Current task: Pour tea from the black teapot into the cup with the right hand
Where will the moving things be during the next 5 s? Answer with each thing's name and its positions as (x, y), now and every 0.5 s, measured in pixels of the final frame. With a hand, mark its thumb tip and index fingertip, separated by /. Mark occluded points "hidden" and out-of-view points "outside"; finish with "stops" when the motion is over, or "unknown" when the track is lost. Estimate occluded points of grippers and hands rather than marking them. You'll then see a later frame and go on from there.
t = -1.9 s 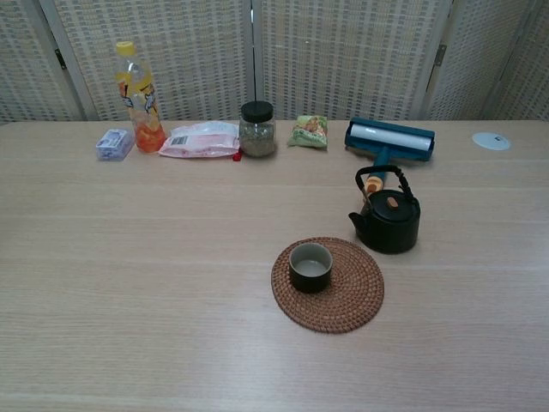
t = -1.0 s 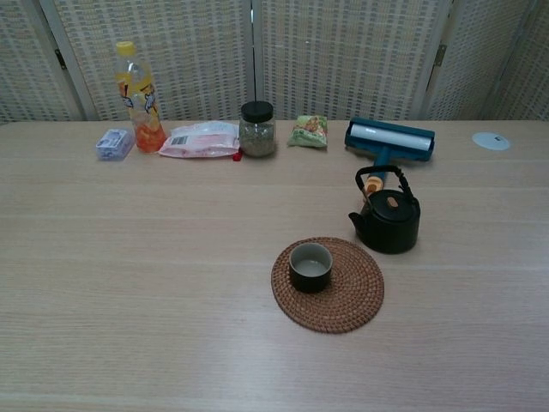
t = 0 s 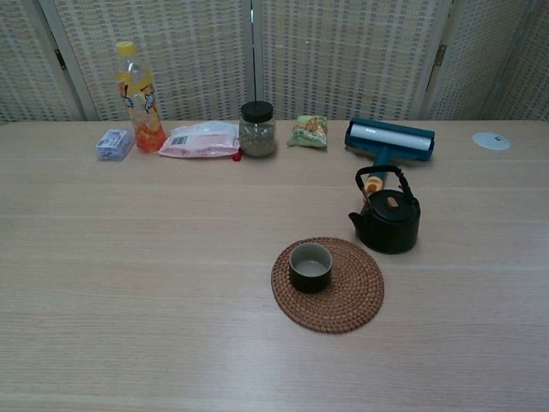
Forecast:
black teapot: (388, 215) (388, 215) (388, 215) (388, 215) (388, 215) (388, 215) (388, 216) (390, 220) (390, 223) (395, 228) (395, 228)
right robot hand: outside (547, 202)/(516, 136) (493, 202)/(441, 138) (412, 195)/(373, 140) (377, 185)/(353, 148) (367, 169)/(346, 154) (368, 172)/(348, 161) (367, 173)/(347, 161) (378, 172)/(351, 157) (423, 221)/(374, 168) (440, 246)/(390, 195)

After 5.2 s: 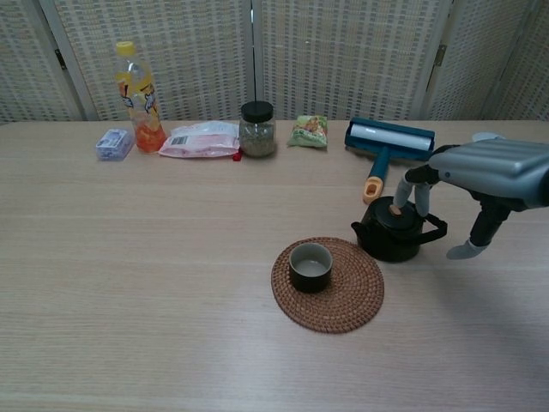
black teapot: (395, 228) (395, 228) (395, 229) (398, 232) (402, 236) (405, 239) (407, 239) (408, 239) (408, 239) (408, 237) (419, 236)
right robot hand: (447, 256)/(396, 206) (444, 266)/(399, 222) (441, 269)/(399, 228) (443, 277)/(405, 240) (449, 287)/(416, 254) (457, 299)/(426, 269) (455, 297)/(431, 270) (441, 285)/(449, 262) (411, 276)/(446, 248) (403, 259)/(446, 224) (395, 239)/(440, 203)

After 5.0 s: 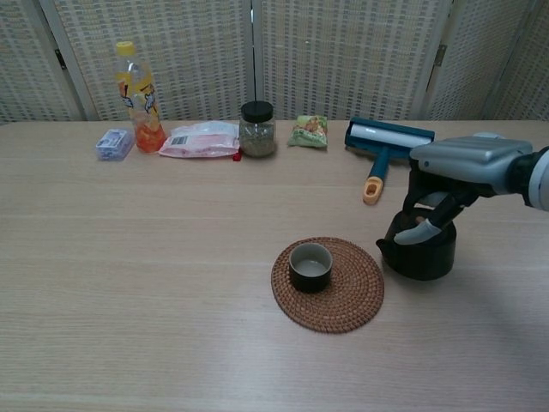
black teapot: (419, 236) (422, 227) (424, 221) (433, 220) (440, 212) (420, 214) (384, 218) (360, 213) (348, 212) (347, 211) (348, 207)
right robot hand: (395, 239)/(440, 203) (393, 209)/(443, 191) (398, 197)/(446, 187) (402, 199)/(445, 190) (404, 198)/(435, 194) (385, 200)/(416, 196) (346, 209)/(374, 205) (319, 209)/(343, 203) (306, 214)/(328, 205) stops

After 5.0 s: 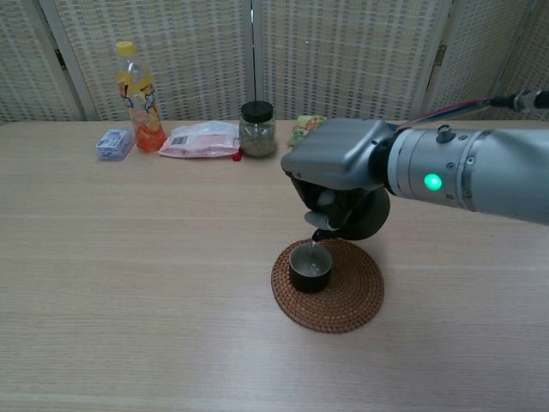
black teapot: (348, 207) (353, 207) (353, 211) (366, 210) (389, 205) (438, 197) (452, 203) (444, 213) (438, 219) (440, 224) (448, 229)
right robot hand: (305, 215)/(325, 204) (309, 218)/(329, 206) (309, 221)/(329, 208) (325, 208)/(349, 196) (352, 185)/(380, 176) (408, 169)/(438, 162) (427, 177)/(454, 171) (427, 205)/(452, 179) (432, 218)/(451, 184) (440, 228)/(455, 192) (443, 236)/(457, 205)

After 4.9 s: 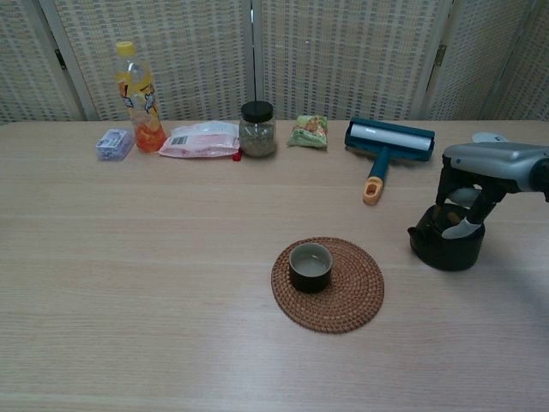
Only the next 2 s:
right robot hand: (443, 235)/(456, 199) (446, 232)/(445, 199) (465, 214)/(428, 159) (519, 193)/(476, 125) outside

